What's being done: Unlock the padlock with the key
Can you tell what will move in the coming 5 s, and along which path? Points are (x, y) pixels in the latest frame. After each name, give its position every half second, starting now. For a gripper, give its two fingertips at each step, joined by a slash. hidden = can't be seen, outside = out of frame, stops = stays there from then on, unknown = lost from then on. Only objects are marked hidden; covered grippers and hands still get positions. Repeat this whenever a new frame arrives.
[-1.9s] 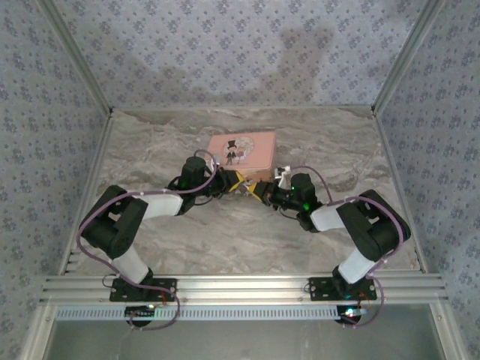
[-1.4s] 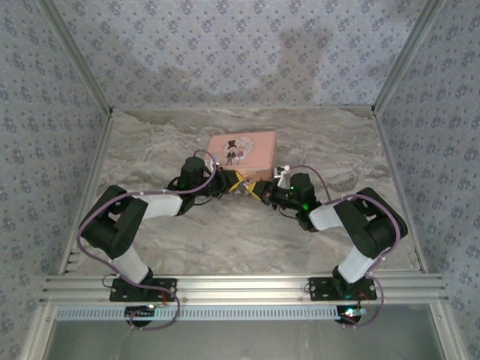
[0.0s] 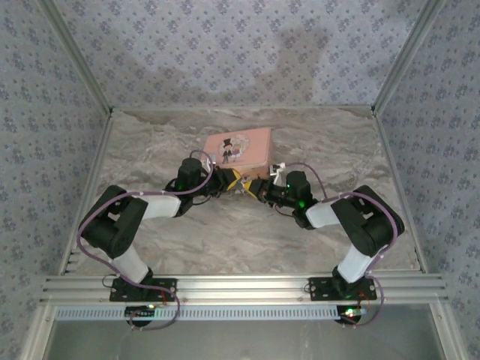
small blue padlock: (240, 179) (240, 179) (241, 180) (240, 180) (240, 180) (239, 178) (240, 176) (240, 176) (243, 181) (246, 185) (247, 186)
small metal key: (245, 184) (245, 184) (245, 185) (245, 185) (244, 183) (243, 182) (244, 179) (244, 179) (247, 184) (251, 189) (251, 191)
robot's right gripper: (245, 186)/(245, 186) (245, 185)/(245, 185) (247, 187)/(247, 187) (246, 186)/(247, 186) (245, 184)/(245, 184) (244, 181)/(244, 181) (244, 179)/(244, 179) (244, 178)/(244, 179) (244, 178)/(244, 178) (255, 190)/(258, 195) (269, 201)/(278, 203)

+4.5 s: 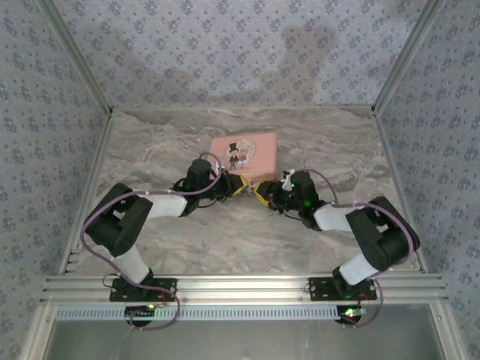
pink tin box: (243, 159) (244, 161) (245, 161) (246, 162) (247, 162) (246, 164) (247, 170) (246, 172) (245, 173) (246, 171) (245, 169)
small blue padlock: (246, 185) (247, 186) (247, 186) (247, 187) (246, 187) (245, 189) (243, 193) stops
small metal key: (251, 189) (251, 191) (251, 191) hidden hidden hidden hidden hidden hidden hidden (247, 200)
robot's left gripper: (245, 184)/(246, 183) (246, 184)/(246, 183) (247, 184)/(248, 183) (248, 184)/(248, 183) (248, 184)/(249, 183) (247, 184)/(248, 183) (240, 197)/(245, 191) (235, 196)/(240, 191) (237, 199)/(240, 196) (239, 197)/(240, 196) (240, 195)/(241, 195)
robot's right gripper: (255, 190)/(258, 195) (270, 201)/(278, 203) (254, 196)/(265, 192) (248, 193)/(258, 188) (247, 190)/(253, 186) (248, 190)/(250, 188) (248, 202)/(249, 201) (244, 201)/(245, 201) (243, 203)/(243, 203) (242, 208)/(248, 204) (251, 211)/(258, 208)

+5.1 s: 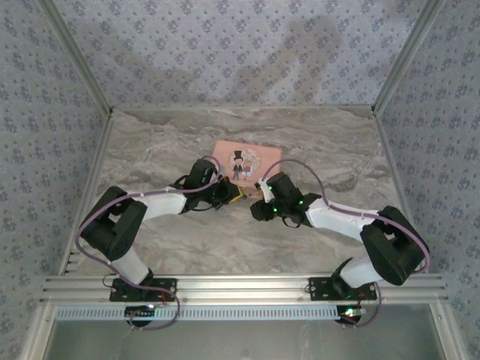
robot's left gripper: (240, 194)/(240, 194) (240, 193)/(240, 193) (239, 191)/(239, 191) (239, 191)/(239, 191) (238, 191)/(238, 191) (231, 196)/(236, 191) (227, 197)/(231, 192) (234, 195)/(238, 190) (235, 193)/(239, 189) (213, 194)/(219, 188) (202, 179)/(208, 172)
robot's right gripper: (253, 210)/(260, 207) (246, 205)/(253, 201) (242, 200)/(250, 196) (243, 200)/(249, 196) (246, 198)/(246, 198) (244, 201)/(244, 200) (240, 202)/(240, 201) (240, 202)/(240, 201) (241, 200)/(242, 200) (242, 204)/(242, 204) (243, 204)/(243, 203)

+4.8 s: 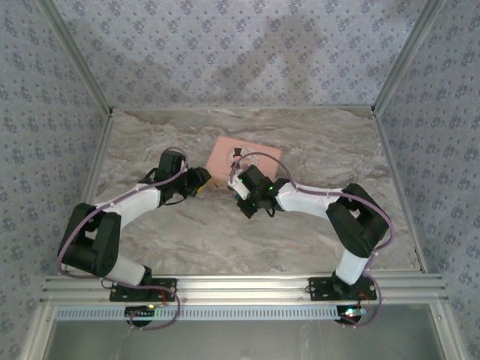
robot's left gripper: (205, 184)/(210, 178) (201, 172)/(207, 165) (203, 170)/(211, 163) (205, 169)/(212, 163) (205, 169)/(212, 163) (205, 169)/(212, 163) (205, 169)/(212, 163) (207, 170)/(213, 164) (193, 176)/(200, 169) (189, 189)/(198, 182) (196, 201)/(205, 195)
robot's right gripper: (242, 204)/(243, 203) (244, 204)/(244, 204) (243, 203)/(244, 203) (242, 201)/(242, 201) (241, 202)/(241, 202) (239, 200)/(239, 200) (238, 201)/(238, 200) (235, 199)/(236, 198) (228, 193)/(228, 193) (252, 194)/(253, 194) (305, 206)/(305, 206)

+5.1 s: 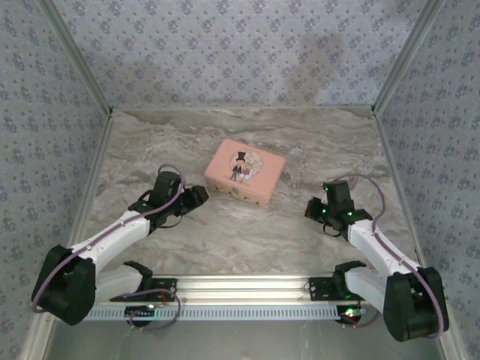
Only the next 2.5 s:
robot's left gripper: (196, 201)/(206, 194) (196, 200)/(206, 193) (186, 203)/(205, 190) (145, 173)/(171, 166) (128, 188)/(153, 180) (133, 179)/(158, 174)
robot's right gripper: (308, 208)/(309, 209) (312, 208)/(313, 208) (315, 200)/(334, 217) (333, 172)/(360, 183) (330, 175)/(357, 180) (325, 171)/(352, 174)

